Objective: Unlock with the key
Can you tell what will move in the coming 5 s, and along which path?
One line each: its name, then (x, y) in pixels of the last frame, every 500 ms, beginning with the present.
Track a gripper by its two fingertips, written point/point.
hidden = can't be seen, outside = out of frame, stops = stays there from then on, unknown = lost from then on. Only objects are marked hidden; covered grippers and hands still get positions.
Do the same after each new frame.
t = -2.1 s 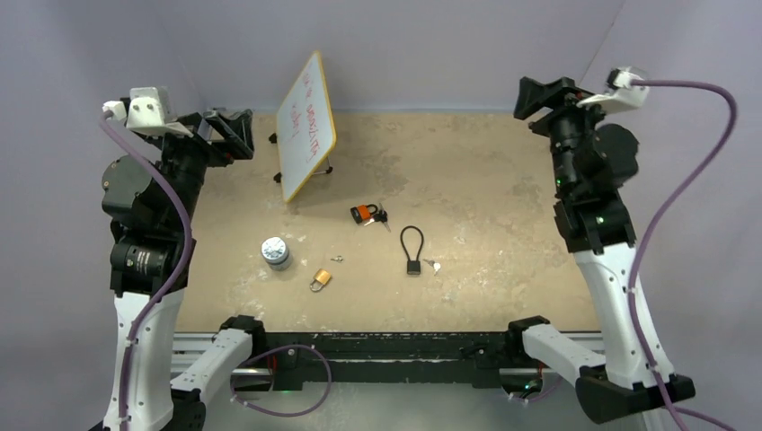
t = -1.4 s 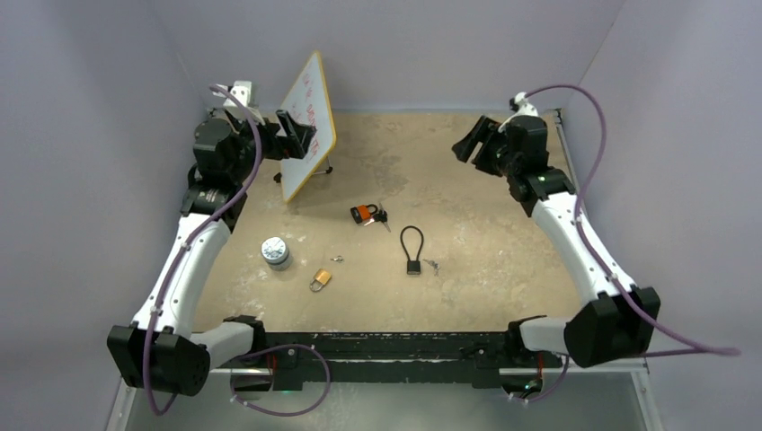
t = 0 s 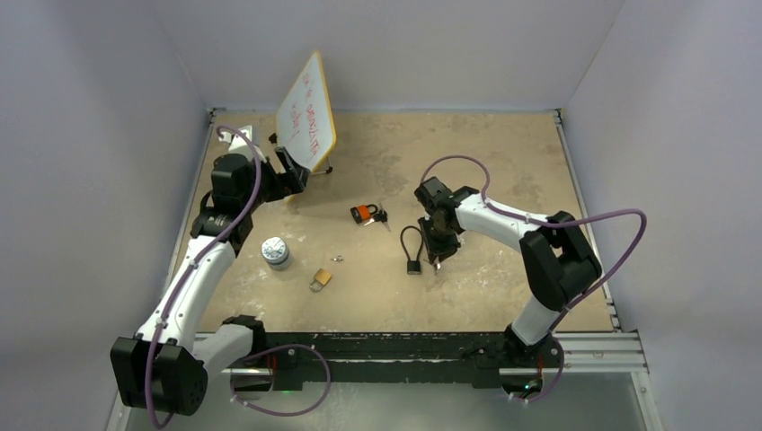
small silver keys on a ring: (435, 265) (433, 267) (432, 267) (427, 259) (411, 241) (391, 231) (383, 229) stops
robot's left gripper: (278, 179)/(308, 171) (284, 182)/(312, 174) (292, 193)/(318, 184) (299, 205)/(323, 197) (333, 220)/(350, 215) (357, 214)/(370, 212) (372, 214)/(381, 213) stops
robot's right gripper: (432, 261)/(438, 259) (432, 264)/(434, 263) (432, 262)/(434, 262) (433, 260)/(433, 260) (414, 239)/(414, 239) (391, 226)/(391, 226) (382, 224)/(382, 224) stops

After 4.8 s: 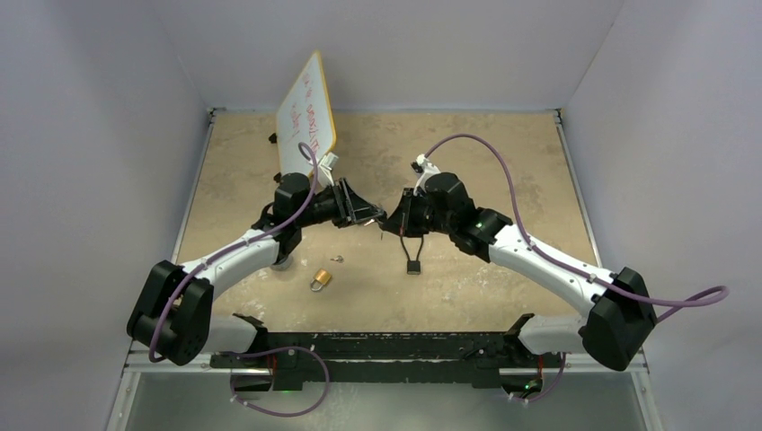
small silver keys on a ring: (381, 231) (379, 229) (373, 218) (375, 207) (375, 204) (374, 206) (374, 206) (379, 216) (405, 238) (434, 261) (455, 279)
robot's left gripper: (377, 214)/(381, 211) (379, 211)/(380, 211) (381, 192)/(381, 192) (383, 189)/(383, 189) (382, 189)/(382, 189) (381, 188)/(381, 189) (381, 185)/(381, 186) (355, 167)/(366, 172) (346, 206)/(371, 206) (377, 247)/(405, 252) (399, 251)/(429, 255)
robot's right gripper: (383, 225)/(383, 225) (379, 223)/(382, 223) (376, 211)/(388, 209) (376, 199)/(381, 197) (377, 199)/(378, 198) (373, 200)/(374, 199) (373, 198)/(373, 198) (379, 208)/(379, 208) (426, 231)/(426, 231) (457, 262)/(457, 262) (457, 275)/(457, 275)

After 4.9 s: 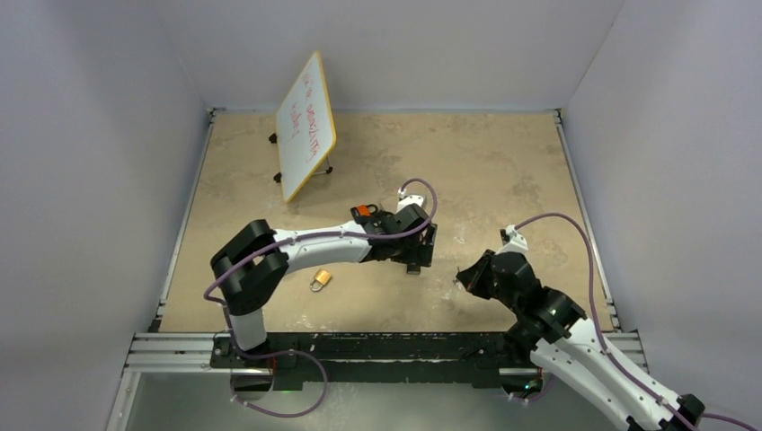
small silver keys on a ring: (456, 279) (450, 281) (448, 282) (426, 284) (419, 286) (415, 288) (414, 289) (414, 290) (413, 292) (412, 298) (417, 292)
robot's left gripper: (398, 253)/(428, 259) (397, 257)/(424, 261) (408, 264)/(416, 265) (404, 258)/(415, 258) (405, 257)/(417, 255) (403, 264)/(414, 261) stops
robot's right gripper: (459, 275)/(459, 275) (453, 278)/(453, 278) (452, 280)/(452, 280) (429, 281)/(429, 281) (419, 285)/(419, 285) (416, 286)/(416, 286) (415, 287)/(415, 287) (415, 287)/(415, 287) (414, 291)/(414, 291) stops

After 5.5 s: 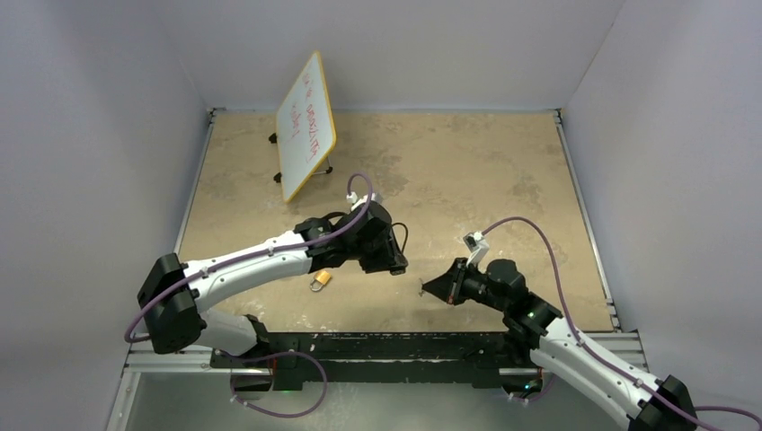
small silver keys on a ring: (421, 287) (429, 271) (435, 258) (432, 263) (429, 264) (430, 264) (431, 265) (432, 266) (434, 268) (435, 272) (428, 274)
black padlock with cable loop: (398, 248) (407, 258) (415, 269) (420, 271) (420, 271) (420, 269) (420, 268) (420, 269) (416, 261) (409, 236) (410, 223)
robot's left gripper: (393, 265)/(404, 262) (394, 263)/(402, 269) (408, 278)/(412, 288) (415, 281)/(418, 290) (414, 273)/(422, 294) (408, 264)/(427, 290) (404, 259)/(434, 274) (403, 267)/(429, 276) (407, 273)/(413, 276) (413, 259)/(419, 262) (411, 235)/(416, 236)
robot's right gripper: (423, 286)/(423, 286) (432, 260)/(432, 260) (436, 256)/(436, 256) (433, 263)/(433, 263) (429, 264)/(429, 264) (431, 260)/(431, 260) (432, 262)/(432, 262) (434, 264)/(434, 264) (435, 263)/(435, 263) (439, 267)/(439, 267) (429, 270)/(429, 270)

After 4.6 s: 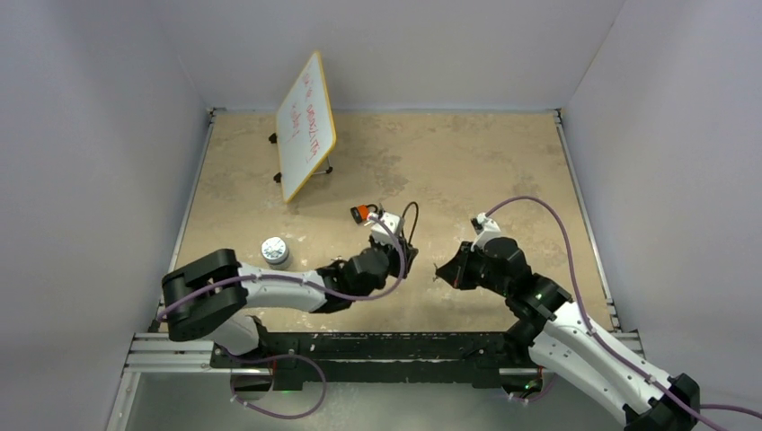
small silver keys on a ring: (436, 273) (426, 273) (413, 266) (409, 265) (405, 264) (403, 257) stops
black padlock with cable loop: (407, 231) (409, 223) (403, 221) (399, 220) stops
robot's left gripper: (411, 247)/(417, 250) (412, 234)/(416, 234) (417, 243)/(418, 239) (413, 239)/(413, 234) stops
robot's right gripper: (437, 271)/(437, 271) (426, 268)/(426, 268) (414, 259)/(414, 259) (410, 263)/(410, 263) (407, 261)/(407, 261) (405, 251)/(405, 251) stops

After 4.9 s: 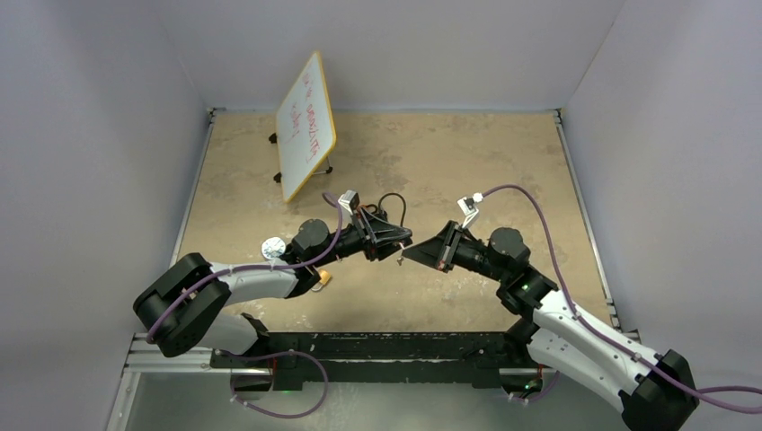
small silver keys on a ring: (400, 256) (399, 252) (400, 246) (398, 246) (395, 243) stops
black padlock with cable loop: (395, 220) (383, 210) (378, 201) (378, 199) (378, 199) (377, 198) (375, 197) (375, 198) stops
robot's left gripper: (411, 237)/(411, 232) (401, 229)/(401, 226) (400, 223)/(401, 220) (402, 218)/(402, 215) (403, 219)/(403, 217) (401, 220)/(401, 217) (400, 219)/(400, 216) (398, 218)/(398, 215) (403, 227)/(403, 225) (403, 226)/(404, 224) (403, 218)/(404, 215)
robot's right gripper: (403, 251)/(403, 251) (400, 246)/(400, 246) (403, 243)/(403, 243) (401, 246)/(401, 246) (398, 239)/(398, 239) (396, 236)/(396, 236) (395, 235)/(395, 235) (392, 233)/(392, 233) (397, 240)/(397, 240) (397, 239)/(397, 239) (395, 232)/(395, 232)

